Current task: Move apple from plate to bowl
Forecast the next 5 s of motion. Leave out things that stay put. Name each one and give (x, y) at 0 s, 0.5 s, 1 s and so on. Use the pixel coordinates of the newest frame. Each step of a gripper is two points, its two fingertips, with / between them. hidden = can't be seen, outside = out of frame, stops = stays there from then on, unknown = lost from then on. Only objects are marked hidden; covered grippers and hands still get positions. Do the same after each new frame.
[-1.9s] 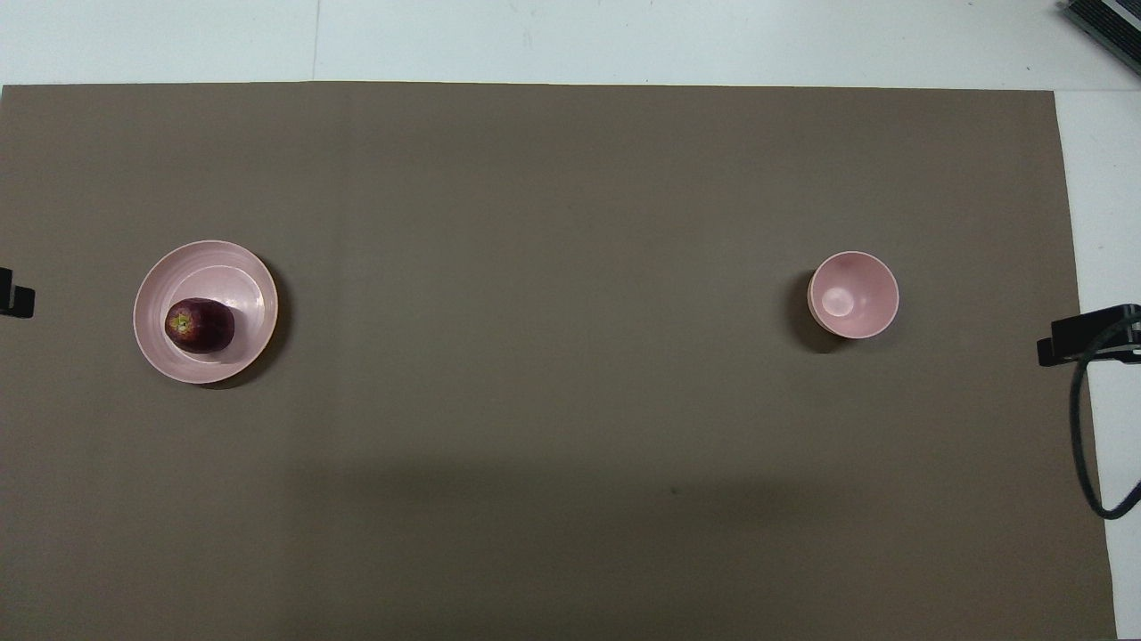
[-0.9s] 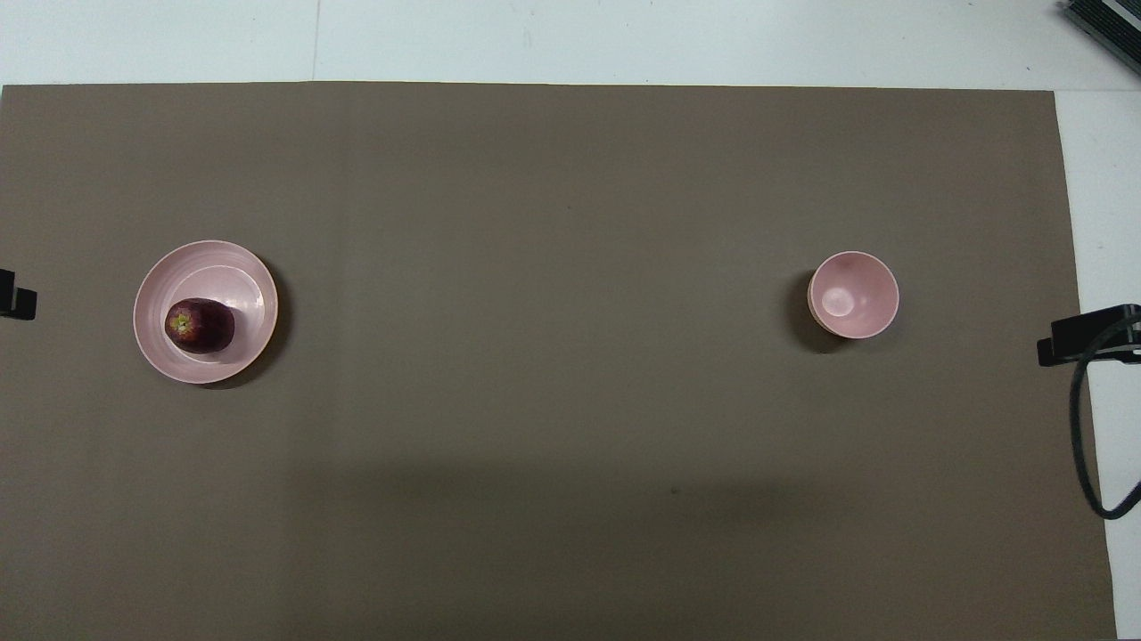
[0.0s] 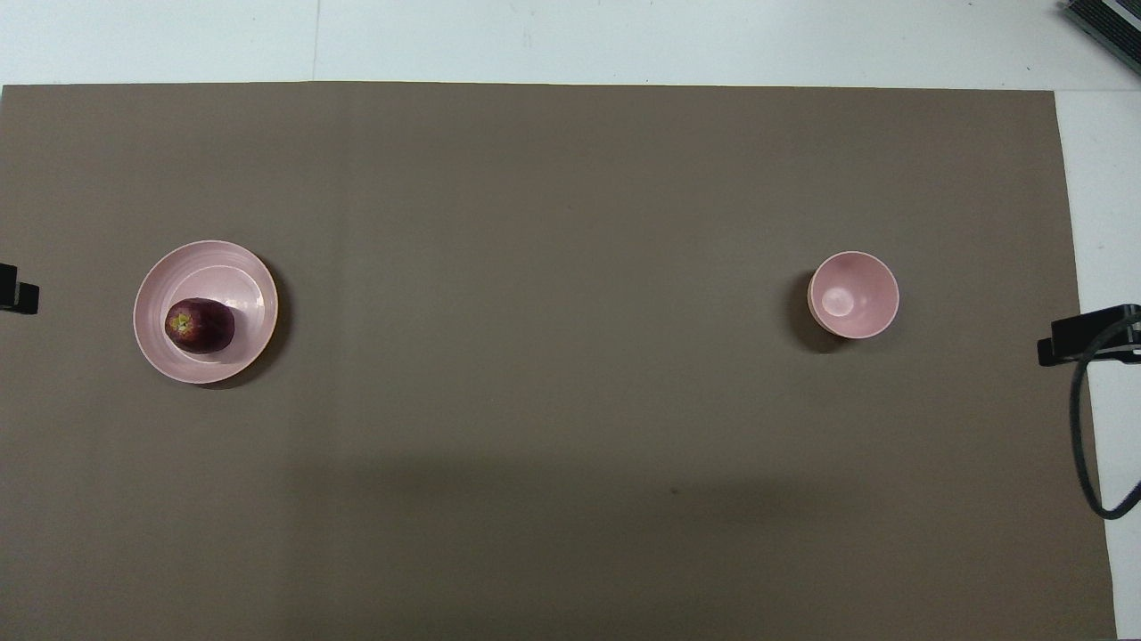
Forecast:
dark red apple: (200, 326) (200, 326) (200, 326) (200, 326) (201, 326) (196, 316) (179, 292) (214, 269) (275, 263) (407, 283) (469, 307)
robot's left gripper: (24, 300)/outside (100, 287)/outside (174, 292)/(89, 296) (198, 304)/(123, 311) (228, 322)/(161, 328) (219, 322)/(173, 326) (196, 292)/(148, 295) (231, 265)/(184, 269) (326, 262)/(285, 269) (423, 284)/(382, 289) (496, 314)/(453, 317)
robot's right gripper: outside/(1046, 354) outside/(1046, 354) outside/(1046, 354) outside/(1046, 354) outside/(1046, 354) outside/(1046, 354) outside/(1046, 354) outside/(1046, 354) outside/(1053, 348) (1000, 317)/(933, 305) (882, 285)/(841, 234)

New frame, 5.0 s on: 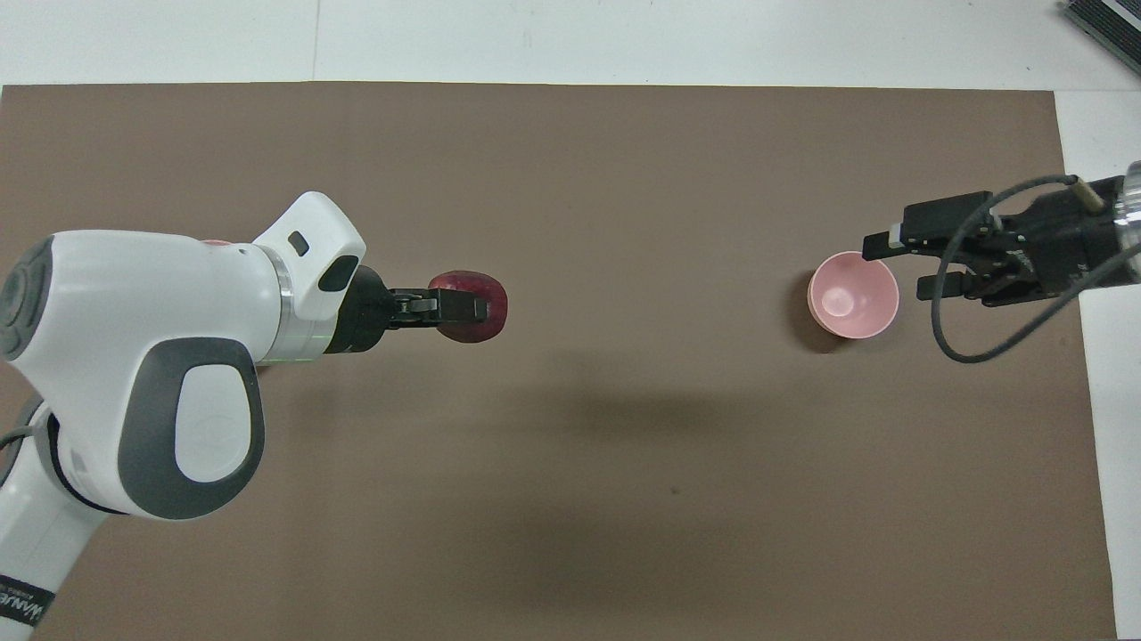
dark red apple: (467, 306) (502, 323) (530, 338) (548, 349) (561, 348) (563, 343) (563, 342) (563, 342) (563, 339) (621, 318) (704, 313)
robot's left gripper: (493, 313)/(450, 316) (531, 332)/(486, 334) (557, 348)/(511, 349) (574, 358)/(527, 358) (581, 351)/(534, 352) (580, 345)/(532, 346) (580, 344)/(533, 346) (579, 342)/(531, 343) (579, 340)/(532, 342) (591, 333)/(521, 335) (518, 312)/(445, 310)
robot's right gripper: (890, 285)/(847, 237) (764, 273)/(752, 192) (715, 271)/(715, 182) (643, 320)/(634, 233) (618, 363)/(608, 278) (592, 371)/(582, 288) (581, 373)/(572, 291) (572, 372)/(564, 300) (571, 368)/(564, 301) (630, 346)/(625, 279) (708, 343)/(697, 284)

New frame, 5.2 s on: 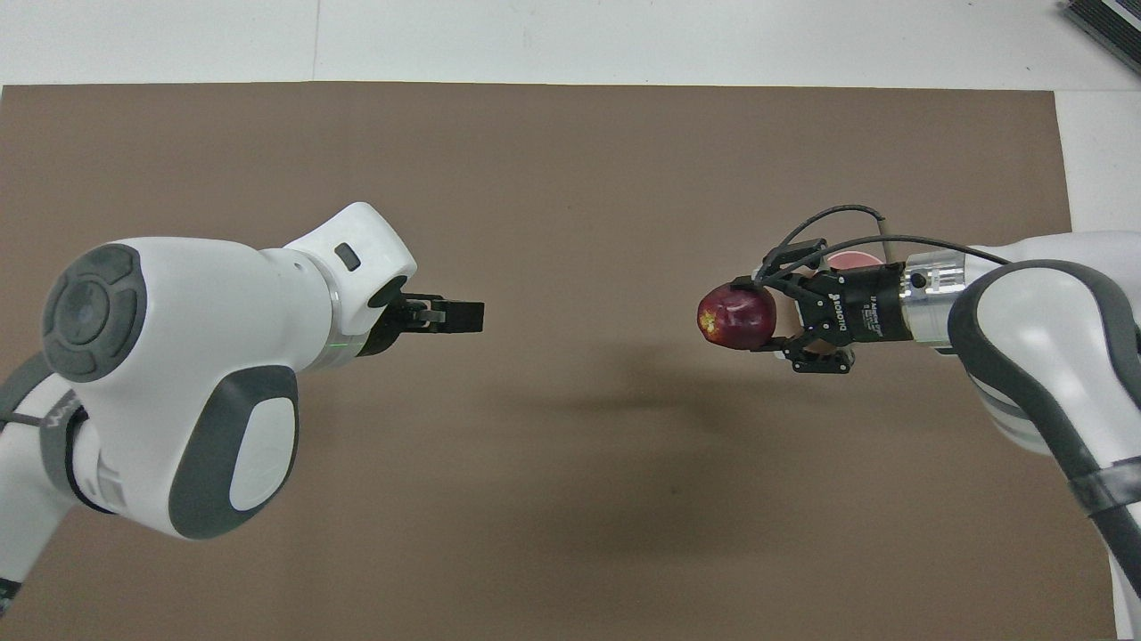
dark red apple: (736, 315) (773, 308) (839, 298) (859, 296) (855, 296) stops
robot's left gripper: (458, 311)/(383, 305) (304, 293)/(211, 279) (232, 288)/(128, 271) (196, 280)/(91, 269) (168, 270)/(60, 262) (117, 260)/(2, 255) (104, 278)/outside (86, 288)/outside (54, 282)/outside stops
robot's right gripper: (755, 342)/(738, 288) (849, 315)/(814, 278) (891, 294)/(845, 274) (892, 299)/(846, 280) (878, 304)/(834, 287) (887, 305)/(834, 284) (915, 288)/(853, 268) (1022, 312)/(939, 296) (1124, 336)/(1020, 324) outside/(1044, 349) outside/(1043, 351)

